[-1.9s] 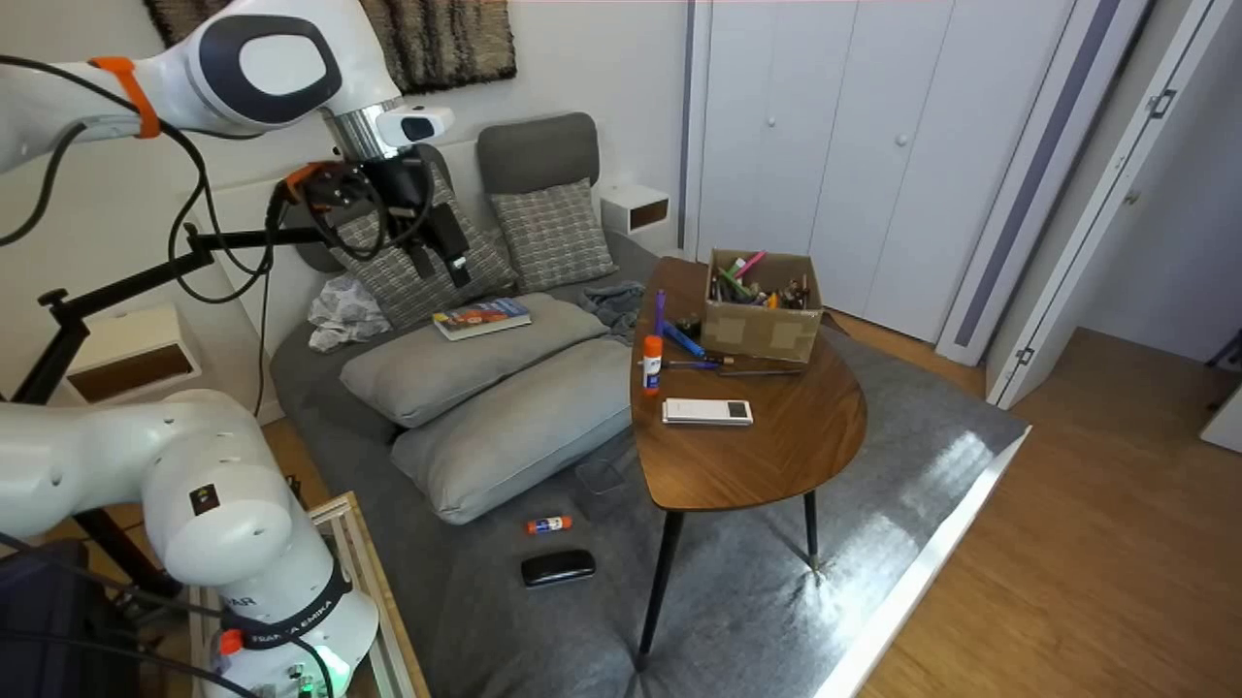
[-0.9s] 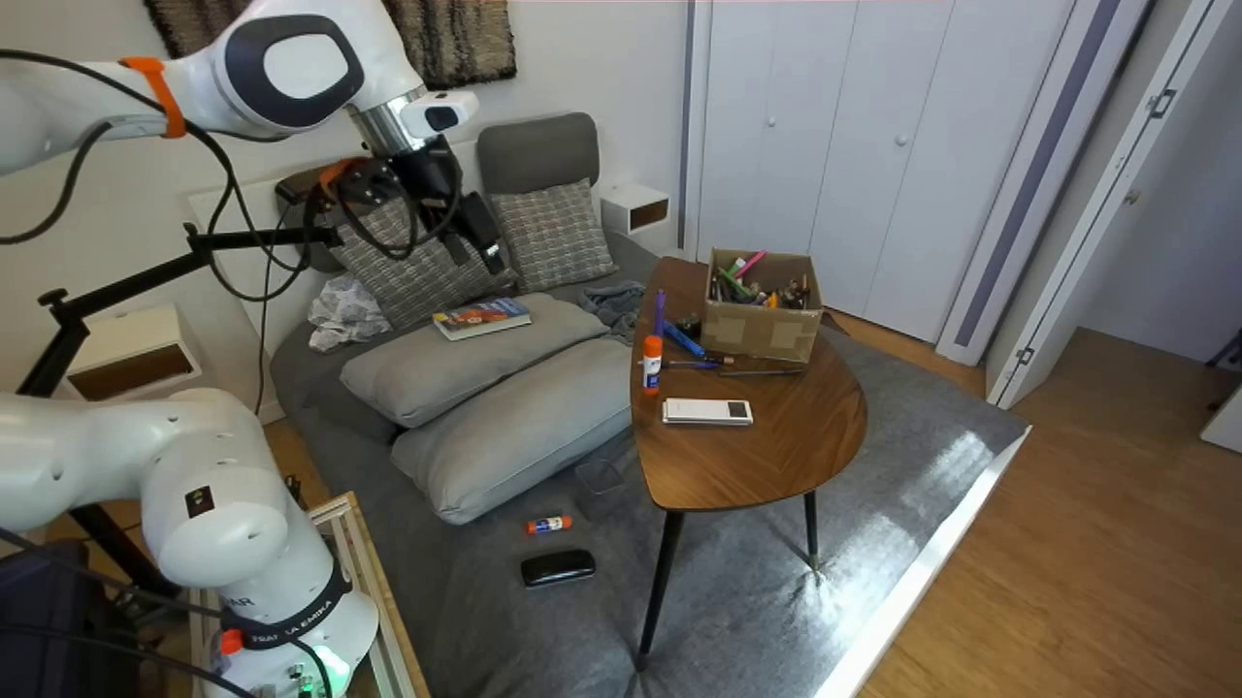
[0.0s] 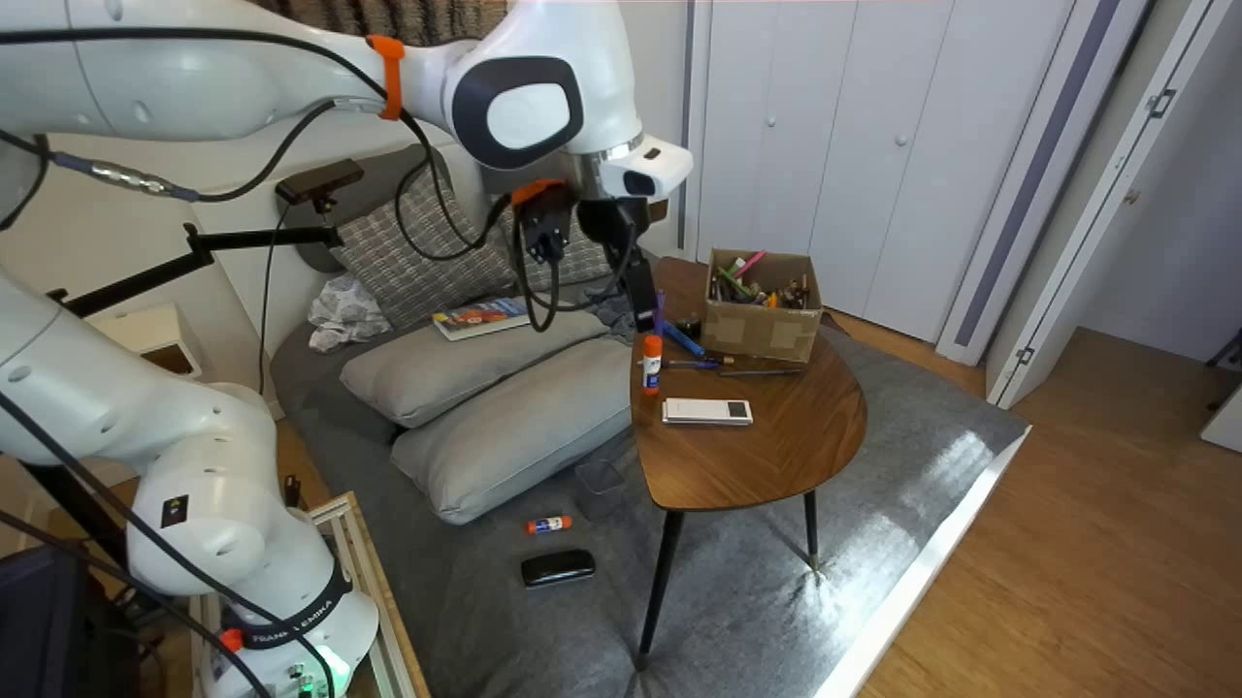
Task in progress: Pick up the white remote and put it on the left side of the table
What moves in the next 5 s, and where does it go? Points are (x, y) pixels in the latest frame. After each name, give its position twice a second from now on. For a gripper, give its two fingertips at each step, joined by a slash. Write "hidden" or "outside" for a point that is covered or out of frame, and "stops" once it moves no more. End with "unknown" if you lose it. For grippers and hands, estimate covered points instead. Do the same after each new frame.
white remote: (706, 411) (706, 411) (706, 411) (706, 411) (706, 411) (706, 411) (706, 411) (708, 413) (726, 413) (739, 417) (739, 417)
gripper: (647, 329)/(629, 294) (681, 394)/(679, 353) (687, 405)/(685, 363) (687, 418)/(684, 377) (697, 444)/(693, 404) (699, 437)/(695, 398) (697, 437)/(694, 398) (700, 435)/(697, 407) (718, 427)/(714, 407) (763, 363)/(752, 346) (750, 368)/(738, 345)

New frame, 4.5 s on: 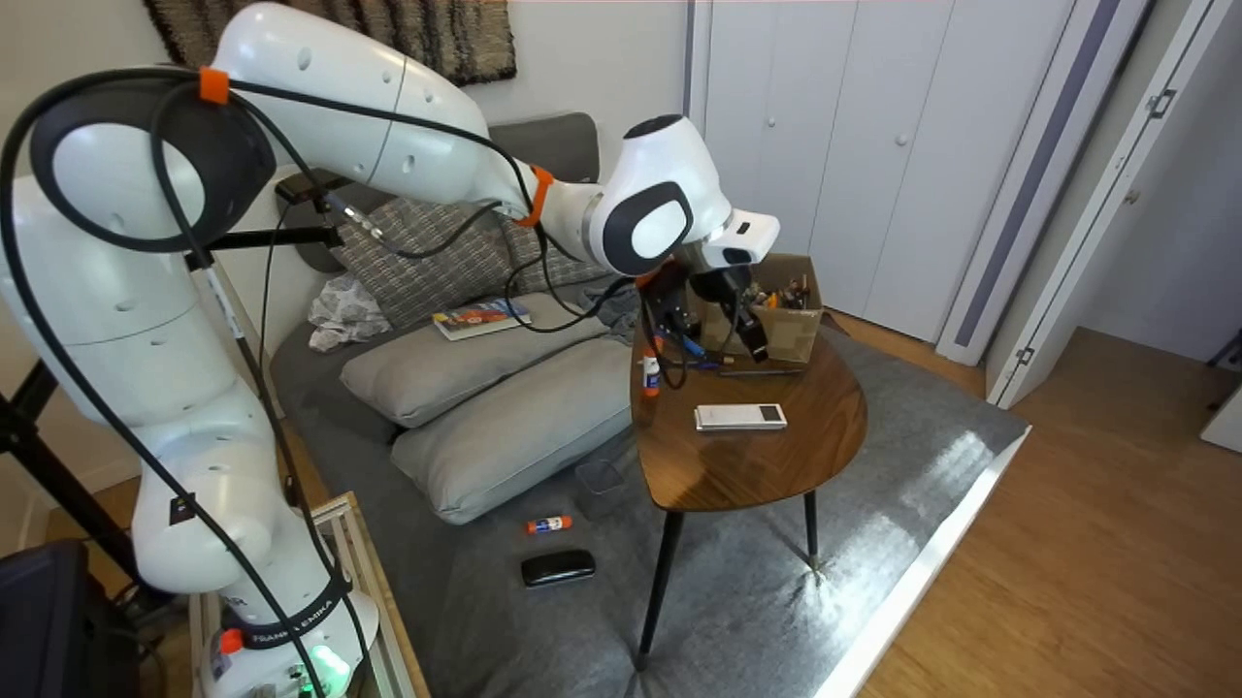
white remote: (739, 417) (739, 417) (739, 417) (739, 417) (739, 417) (739, 417) (739, 417) (741, 417) (749, 403) (762, 358) (730, 262)
gripper: (763, 360)/(751, 343) (748, 371)/(736, 348) (732, 410)/(724, 388) (723, 432)/(715, 408) (723, 434)/(714, 404) (724, 430)/(714, 392) (726, 436)/(718, 405) (726, 432)/(721, 412) (733, 420)/(727, 400) (747, 378)/(738, 360) (716, 274)/(698, 261)

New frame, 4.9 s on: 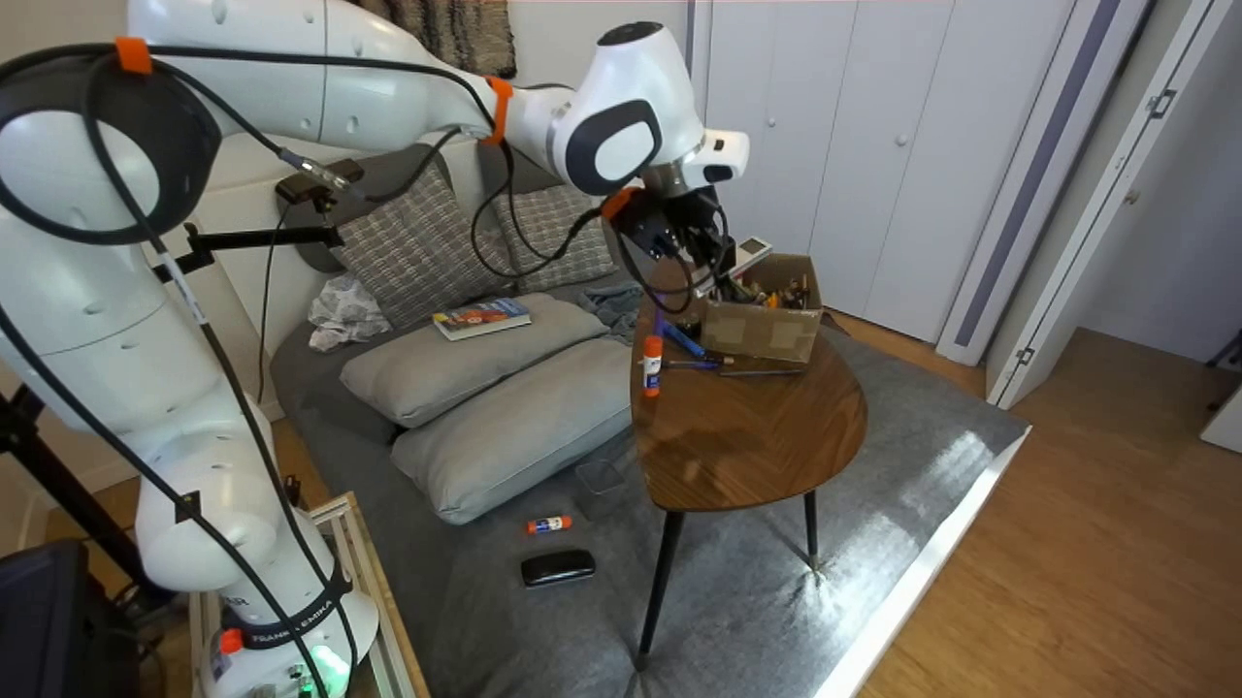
white remote: (734, 266) (708, 238) (687, 239) (666, 242) (660, 255) (664, 268) (662, 280) (662, 287) stops
gripper: (725, 285)/(708, 272) (703, 258)/(684, 246) (699, 255)/(679, 245) (675, 248)/(654, 242) (672, 269)/(650, 265) (678, 277)/(656, 275) (671, 293)/(650, 290) (673, 297)/(652, 294) (675, 297)/(649, 294) (688, 269)/(646, 265) (692, 229)/(648, 226)

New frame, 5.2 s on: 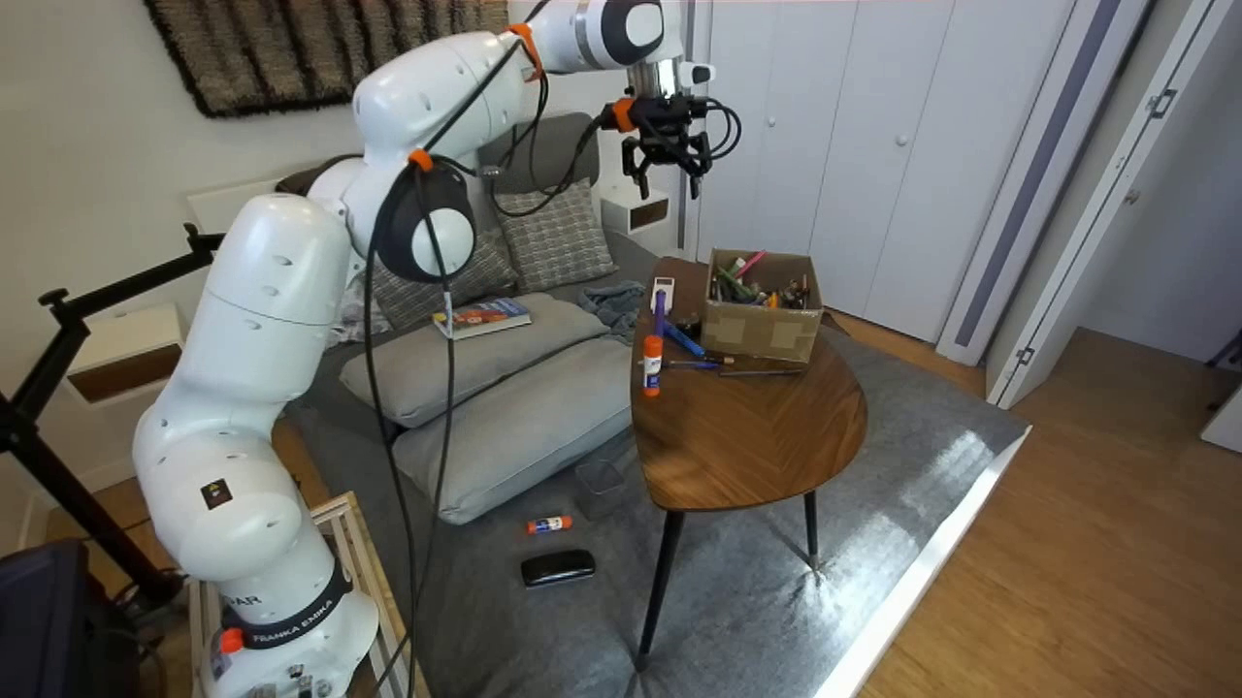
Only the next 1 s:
gripper: (695, 201)/(649, 201) (664, 177)/(626, 173) (645, 188)/(609, 182)

